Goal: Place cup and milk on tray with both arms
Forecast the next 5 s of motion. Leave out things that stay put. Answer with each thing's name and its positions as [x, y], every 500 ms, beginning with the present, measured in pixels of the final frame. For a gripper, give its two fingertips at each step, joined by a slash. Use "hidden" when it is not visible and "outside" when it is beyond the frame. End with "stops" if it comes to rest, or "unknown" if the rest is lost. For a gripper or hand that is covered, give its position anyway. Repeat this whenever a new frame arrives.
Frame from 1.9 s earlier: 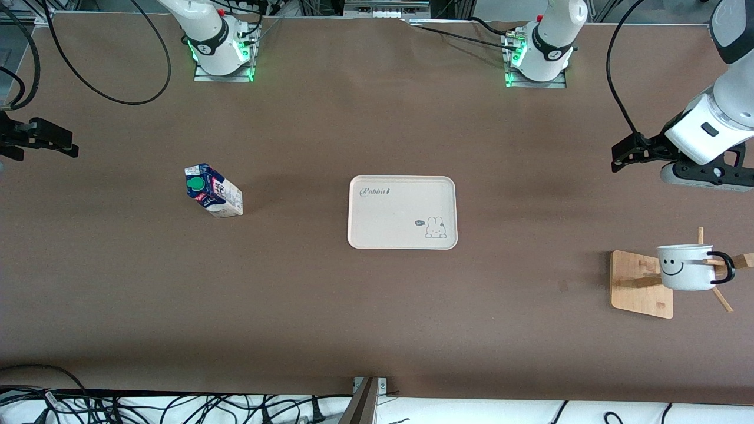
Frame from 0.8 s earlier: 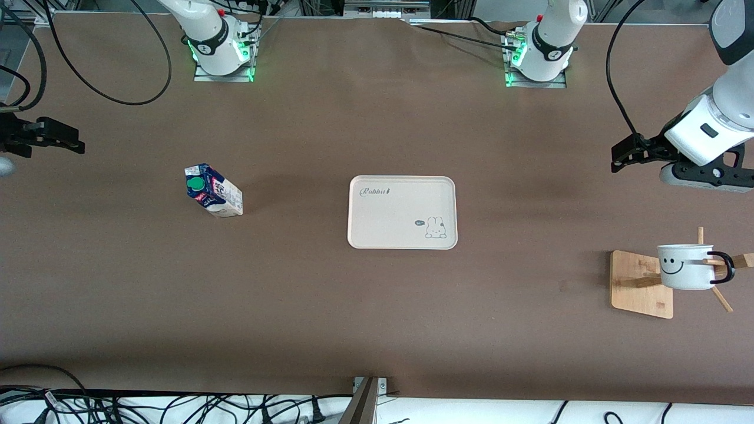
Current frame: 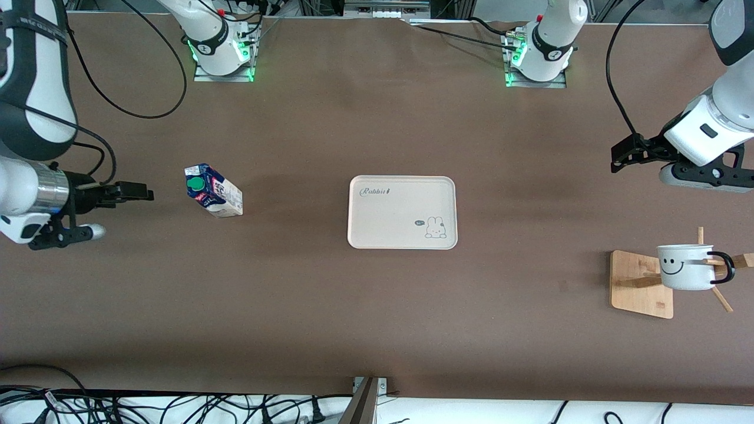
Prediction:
robot's left gripper: [614, 169]/[659, 174] [614, 169]/[660, 174] [614, 172]/[659, 177] [618, 194]/[661, 196] [633, 212]/[675, 211] [643, 229]/[686, 227] [636, 238]/[675, 233] [629, 242]/[667, 237] [626, 243]/[664, 239] [626, 246]/[664, 242] [632, 255]/[671, 251]
robot's right gripper: [117, 204]/[152, 197] [146, 213]/[179, 207] [164, 211]/[197, 206] [170, 210]/[202, 206] [177, 206]/[209, 202] [180, 204]/[212, 200] [178, 193]/[210, 189] [186, 194]/[217, 190] [188, 192]/[219, 189] [190, 188]/[221, 185] [189, 182]/[219, 178]

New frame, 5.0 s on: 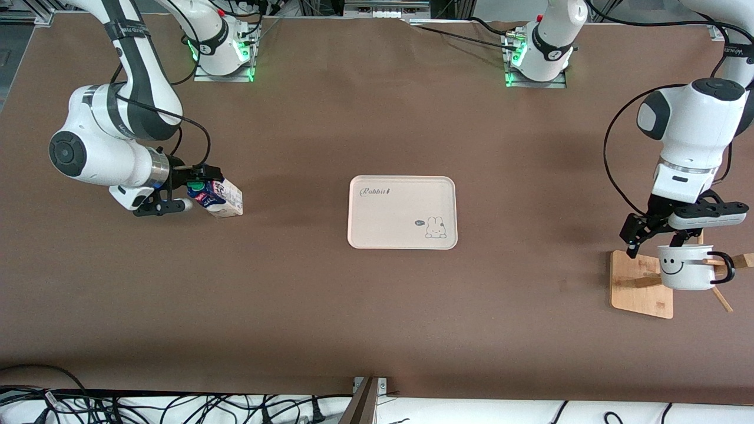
blue and white milk carton: [214, 191] [214, 191] [213, 192] [207, 193] [209, 198] [233, 203] [278, 192] [301, 180] [326, 188] [353, 200] [367, 203]
white smiley mug: [690, 266] [690, 266] [690, 266] [690, 266] [691, 266] [693, 267] [690, 267] [665, 268] [633, 252] [600, 233] [574, 215]
robot's left gripper: [632, 256]/[671, 252] [630, 265]/[669, 261] [630, 265]/[669, 262] [641, 262]/[680, 257] [654, 263]/[683, 259] [662, 264]/[666, 264] [662, 264]/[666, 264] [636, 264]/[640, 264] [588, 243]/[592, 243] [575, 219]/[579, 219] [556, 196]/[560, 196]
robot's right gripper: [189, 182]/[219, 178] [179, 181]/[211, 176] [179, 181]/[210, 177] [193, 182]/[203, 181] [194, 185]/[201, 184] [219, 185]/[227, 183] [274, 173]/[282, 172] [296, 158]/[304, 158] [326, 159]/[334, 158] [346, 183]/[354, 181] [357, 190]/[365, 189]

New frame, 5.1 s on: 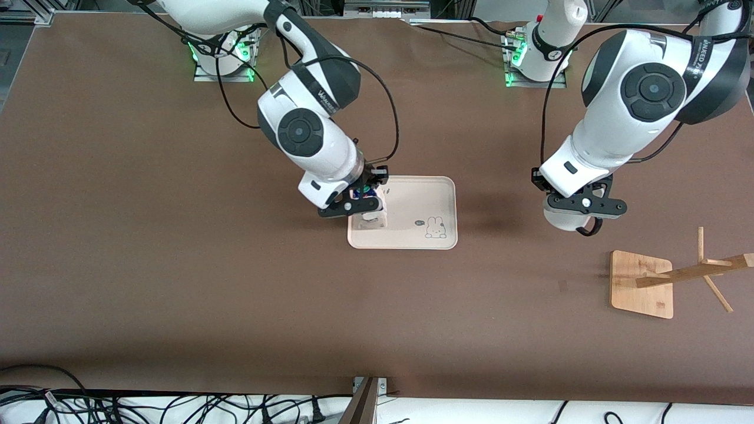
white smiley mug: [568, 211] [547, 211] [547, 211] [547, 212] [544, 212] [528, 211] hidden hidden [442, 204] stops
robot's left gripper: [549, 194]/[553, 194] [529, 192]/[533, 193] [531, 194]/[534, 194] [531, 194]/[534, 194] [531, 194]/[534, 194] [499, 190]/[503, 190] [457, 192]/[460, 192] [443, 193]/[445, 193] [426, 196]/[429, 196] [423, 202]/[426, 202] [423, 204]/[427, 203]
robot's right gripper: [364, 187]/[372, 186] [371, 193]/[379, 192] [371, 196]/[381, 195] [359, 197]/[391, 193] [358, 192]/[393, 187] [272, 166]/[315, 168] [175, 170]/[220, 176] [141, 198]/[182, 209] [122, 217]/[163, 226] [86, 236]/[129, 241] [96, 224]/[138, 227]

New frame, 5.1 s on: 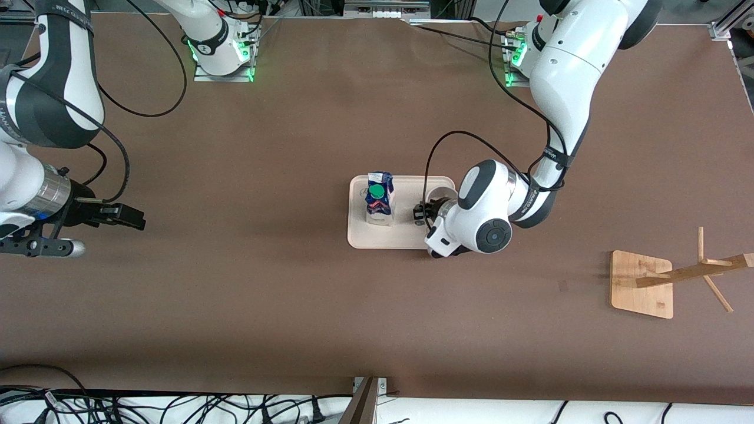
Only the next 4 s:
robot's left gripper: [421, 204]/[429, 202] [412, 209]/[440, 204] [442, 227]/[474, 221] [511, 231]/[547, 223] [579, 189]/[624, 187] [614, 162]/[662, 162] [621, 163]/[670, 163] [628, 167]/[677, 166] [624, 169]/[673, 169]
robot's right gripper: [100, 223]/[141, 226] [89, 223]/[129, 225] [61, 215]/[101, 221] [66, 218]/[108, 222] [55, 208]/[102, 210] [55, 182]/[102, 183] [45, 173]/[93, 176] [43, 169]/[92, 172] [46, 162]/[94, 164]

